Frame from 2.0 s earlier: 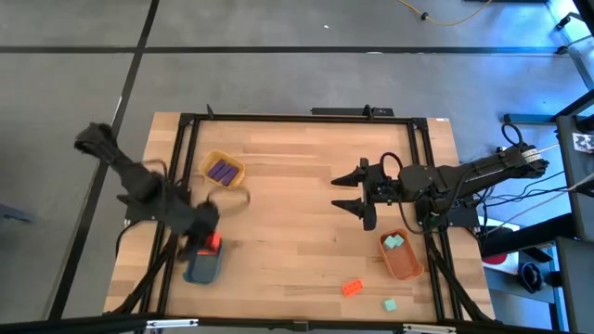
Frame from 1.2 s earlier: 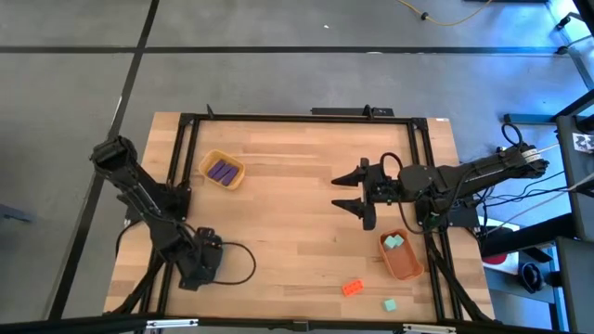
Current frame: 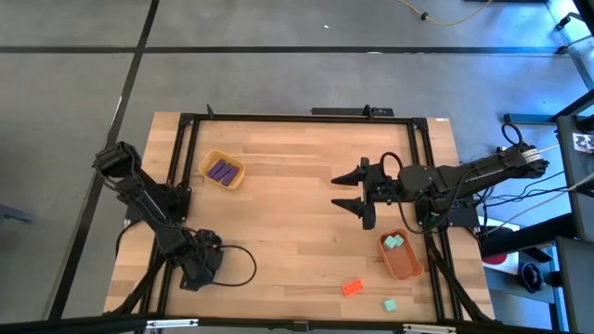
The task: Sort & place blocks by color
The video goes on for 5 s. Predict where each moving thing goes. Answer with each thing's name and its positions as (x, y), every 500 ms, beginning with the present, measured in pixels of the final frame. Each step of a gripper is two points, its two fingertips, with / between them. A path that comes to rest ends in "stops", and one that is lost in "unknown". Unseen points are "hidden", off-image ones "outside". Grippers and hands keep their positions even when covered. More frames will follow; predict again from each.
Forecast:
robot's left gripper: (209, 259)/(207, 269) (210, 257)/(207, 269) (202, 249)/(198, 262) (241, 169)/(241, 185) (262, 185)/(262, 193) (262, 187)/(262, 187) stops
robot's right gripper: (331, 201)/(332, 182) (331, 201)/(332, 182) (331, 201)/(332, 182) (332, 202)/(332, 181) (332, 201)/(331, 181) (331, 199)/(332, 179) (331, 199)/(332, 179) (331, 200)/(332, 180) (333, 237)/(330, 216) (360, 298)/(351, 277) (358, 301)/(351, 282)

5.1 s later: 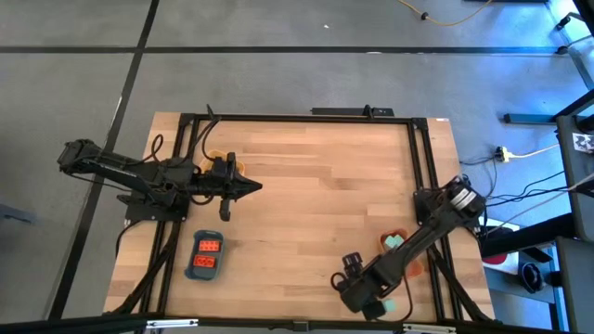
orange toy brick: hidden hidden hidden (315, 218) (303, 188) stops
robot's left gripper: (262, 186)/(262, 186) (262, 186)/(262, 186) (254, 180)/(254, 180) (253, 180)/(253, 180) (263, 177)/(263, 180) (276, 179)/(275, 192) (303, 179)/(305, 194) (310, 188)/(310, 202) (308, 186)/(308, 198) (308, 178)/(309, 193) (307, 179)/(308, 193)
robot's right gripper: (358, 300)/(351, 281) (355, 294)/(350, 278) (356, 273)/(352, 264) (307, 213)/(308, 206) (299, 194)/(300, 186) stops

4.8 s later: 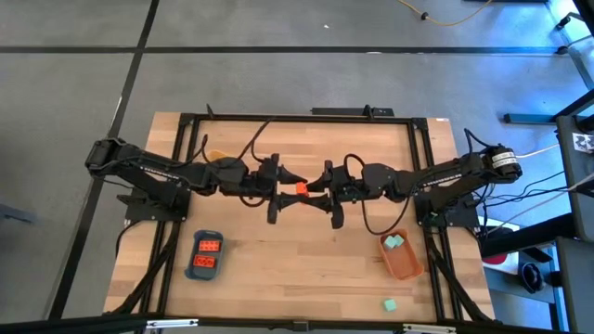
orange toy brick: (303, 189) (302, 187) (303, 187) (272, 180) (242, 173) (240, 173) (238, 172) (234, 172) (232, 177) (223, 219) (210, 255)
robot's left gripper: (307, 182)/(308, 197) (307, 181)/(308, 192) (307, 183)/(308, 191) (280, 170)/(280, 178) (247, 167)/(247, 175) (240, 163)/(240, 171) (240, 163)/(240, 171) (237, 165)/(235, 172) (236, 168)/(234, 175) (237, 211)/(235, 218) (206, 257)/(204, 265)
robot's right gripper: (300, 199)/(299, 190) (300, 196)/(299, 187) (300, 199)/(299, 186) (322, 196)/(322, 179) (332, 185)/(333, 167) (331, 185)/(332, 167) (331, 185)/(332, 167) (335, 159)/(339, 141) (334, 164)/(338, 147) (332, 171)/(336, 155) (332, 172)/(336, 155)

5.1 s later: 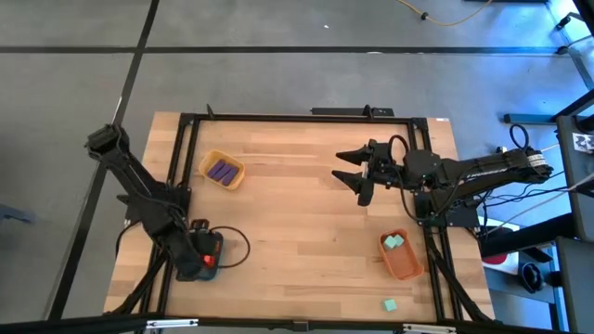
robot's left gripper: (207, 255)/(206, 263) (209, 252)/(207, 262) (211, 245)/(208, 258) (237, 187)/(236, 202) (240, 170)/(237, 182) (241, 165)/(239, 177) (241, 165)/(239, 177) stops
robot's right gripper: (332, 172)/(336, 155) (332, 171)/(337, 154) (332, 171)/(337, 154) (333, 170)/(337, 153) (333, 170)/(337, 152) (332, 178)/(334, 159) (332, 177)/(334, 160) (333, 181)/(333, 166) (347, 270)/(353, 256) (385, 325)/(404, 319) (383, 312)/(402, 306)

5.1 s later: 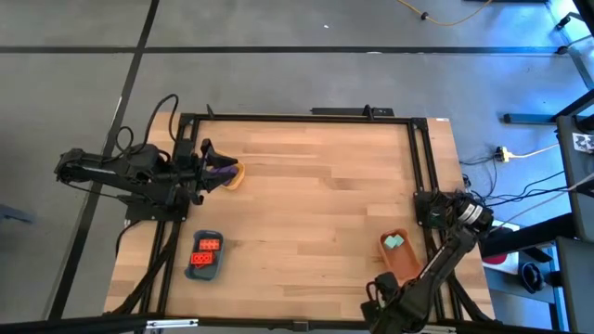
mint green cube: hidden hidden hidden (283, 263) (298, 218) (323, 185) (327, 176) (326, 176) (326, 178) hidden hidden
robot's right gripper: (383, 311)/(402, 305) (381, 309)/(399, 303) (385, 307)/(393, 304) (313, 294)/(317, 289) (287, 211)/(289, 202) (322, 187)/(321, 179) (322, 182)/(321, 173) (322, 182)/(321, 173) (322, 184)/(322, 176) (380, 235)/(381, 228) (401, 269)/(406, 264)

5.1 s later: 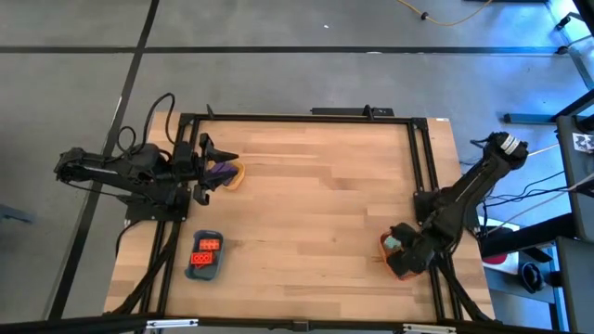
robot's left gripper: (238, 157)/(238, 172) (238, 155)/(238, 170) (238, 157)/(237, 170) (235, 159)/(232, 171) (234, 167)/(233, 171) (210, 163)/(210, 163) (222, 179)/(222, 179) (233, 185)/(233, 185) stops
robot's right gripper: (401, 266)/(407, 262) (397, 260)/(408, 255) (382, 249)/(390, 240) (338, 190)/(343, 177) (327, 168)/(330, 154) (327, 172)/(328, 158) (327, 172)/(328, 159) (327, 172)/(328, 159) (333, 171)/(335, 159) (369, 187)/(369, 186) (382, 180)/(382, 180)

